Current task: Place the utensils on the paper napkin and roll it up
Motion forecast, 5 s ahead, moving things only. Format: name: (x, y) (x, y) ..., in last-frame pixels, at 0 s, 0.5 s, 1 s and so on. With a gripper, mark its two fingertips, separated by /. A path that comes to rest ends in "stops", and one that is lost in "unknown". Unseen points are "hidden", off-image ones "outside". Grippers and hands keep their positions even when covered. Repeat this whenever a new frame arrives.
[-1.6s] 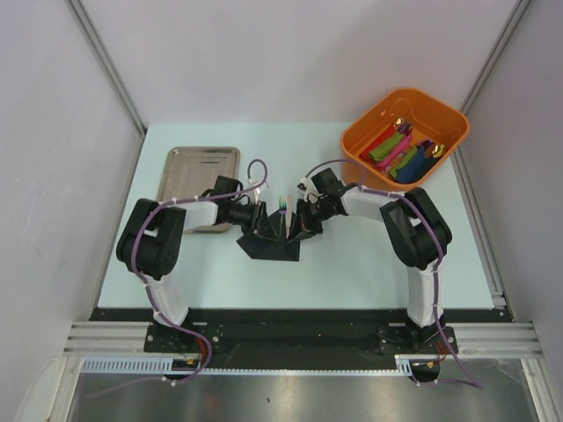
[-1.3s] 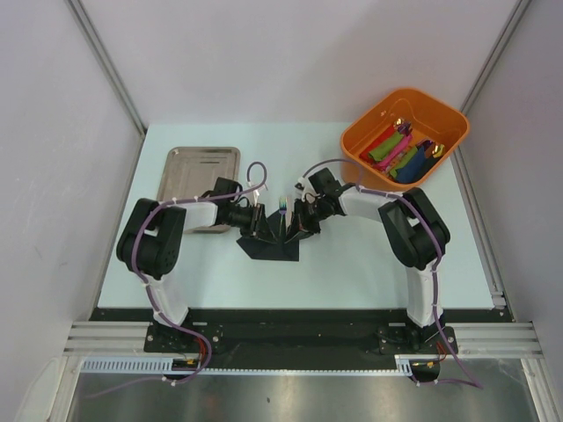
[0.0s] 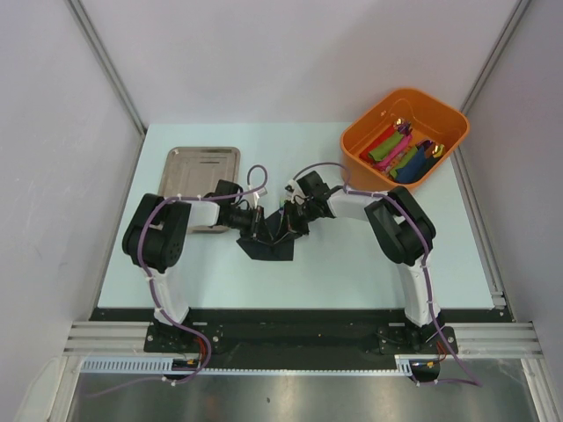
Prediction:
robot's left gripper: (274, 243)/(275, 243) (263, 238)/(266, 238) (263, 243)/(266, 243) (268, 244)/(271, 244) (275, 248)/(278, 250) (272, 248)/(274, 249) (268, 253)/(268, 253) (267, 250)/(267, 250) stops
robot's right gripper: (275, 242)/(275, 242) (273, 244)/(273, 244) (271, 244)/(271, 244) (267, 244)/(271, 246) (264, 243)/(271, 246) (263, 241)/(271, 246) (263, 239)/(272, 244) (272, 228)/(276, 230) (283, 233)/(284, 234) (294, 232)/(295, 232) (284, 240)/(285, 240)

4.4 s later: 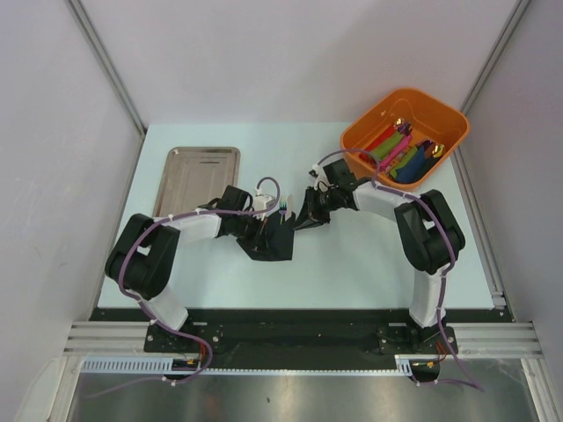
robot's left gripper: (267, 250)/(267, 250) (267, 249)/(267, 249) (255, 230)/(262, 232) (263, 240)/(272, 243) (268, 242)/(269, 242) (265, 243)/(265, 243) (262, 243)/(262, 243) (261, 242)/(261, 242) (262, 230)/(266, 232) (275, 244)/(276, 244) (275, 246)/(275, 246)
robot's right gripper: (294, 228)/(295, 228) (287, 240)/(288, 240) (280, 243)/(281, 243) (277, 243)/(278, 244) (276, 243)/(278, 244) (279, 225)/(283, 226) (273, 230)/(276, 230) (274, 235)/(275, 235) (275, 236)/(275, 236) (275, 236)/(275, 236) (276, 224)/(276, 224)

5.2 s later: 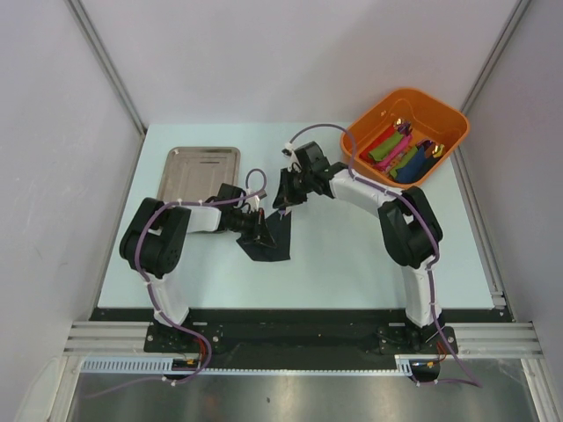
robot's left gripper: (275, 246)/(275, 246) (275, 246)/(275, 246) (274, 247)/(274, 247) (276, 244)/(277, 244) (276, 247)/(276, 247) (276, 247)/(276, 247) (252, 234)/(263, 234) (235, 244)/(248, 240) (257, 243)/(266, 241) (257, 232)/(267, 231) (253, 238)/(260, 236)
robot's right gripper: (274, 207)/(274, 207) (274, 228)/(274, 228) (277, 233)/(277, 233) (276, 233)/(276, 233) (274, 232)/(276, 232) (275, 233)/(277, 233) stops

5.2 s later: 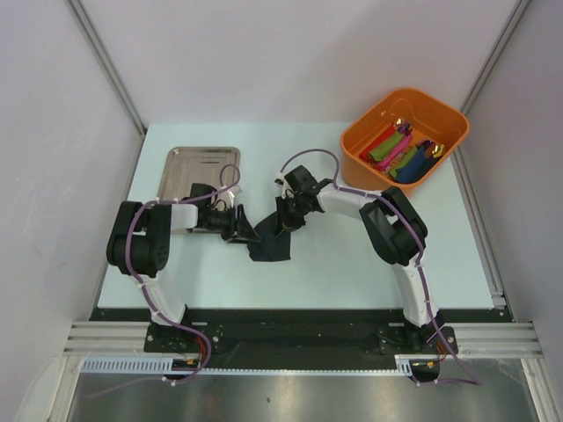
black paper napkin: (271, 238) (271, 238) (271, 238) (270, 238) (271, 238) (274, 237) (278, 237) (279, 237) (279, 236) stops
robot's left gripper: (254, 242)/(260, 240) (254, 249)/(262, 244) (257, 257)/(264, 249) (259, 261)/(268, 252) (257, 240)/(262, 237) (270, 242)/(270, 242) (274, 247)/(275, 247) (274, 247)/(274, 247) (275, 247)/(275, 247) (286, 243)/(286, 243) (291, 245)/(291, 245)

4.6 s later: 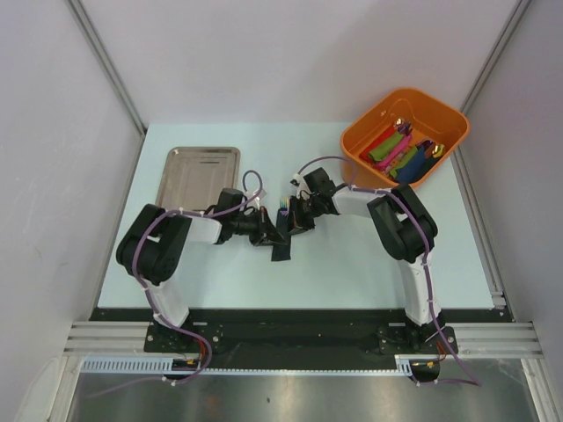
robot's left gripper: (287, 242)/(287, 242) (292, 245)/(292, 245) (292, 246)/(292, 246) (293, 247)/(298, 243) (293, 247)/(300, 242) (294, 246)/(298, 244) (294, 247)/(296, 245) stops
robot's right gripper: (282, 236)/(282, 236) (282, 237)/(282, 237) (290, 228)/(291, 228) (290, 220)/(297, 222) (290, 227)/(299, 229) (293, 229)/(299, 229) (293, 228)/(298, 229) (292, 228)/(296, 228) (296, 233)/(307, 233) (305, 243)/(306, 243) (306, 244)/(306, 244)

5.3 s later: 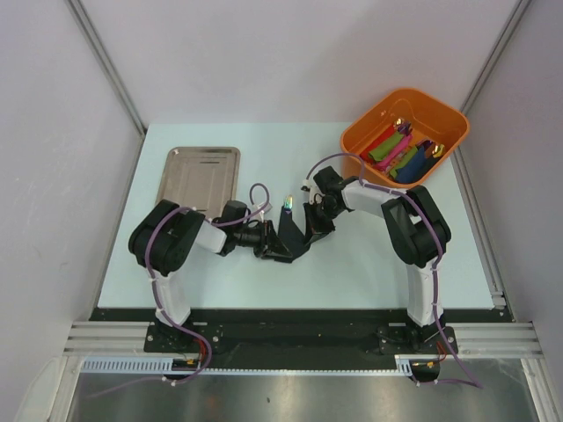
black paper napkin: (290, 238) (290, 238) (290, 238) (290, 238) (285, 230) (287, 220) (288, 206) (288, 223) (288, 231) (288, 236) (289, 237)
iridescent fork: (286, 224) (286, 224) (285, 224) (284, 224) (281, 218) (281, 206) (279, 188) (275, 204) (274, 214) (274, 221) (274, 222)
metal knife: (288, 224) (288, 224) (287, 224) (286, 224) (283, 216) (282, 203) (280, 184) (276, 202) (275, 211) (274, 218) (274, 221)
robot's left gripper: (289, 256)/(291, 255) (289, 257)/(290, 256) (289, 257)/(290, 256) (287, 255)/(289, 254) (258, 218)/(268, 216) (230, 201)/(246, 206) (231, 193)/(241, 214) (268, 214)/(269, 239) (279, 217)/(277, 237) (284, 223)/(282, 235) (283, 230)/(283, 232)
robot's right gripper: (306, 243)/(306, 243) (296, 224)/(304, 224) (288, 226)/(295, 226) (288, 227)/(288, 227) (286, 219)/(286, 219) (283, 208)/(283, 208) (281, 190)/(281, 190) (280, 210)/(280, 210) (280, 221)/(280, 221) (279, 226)/(279, 226) (280, 228)/(281, 224)

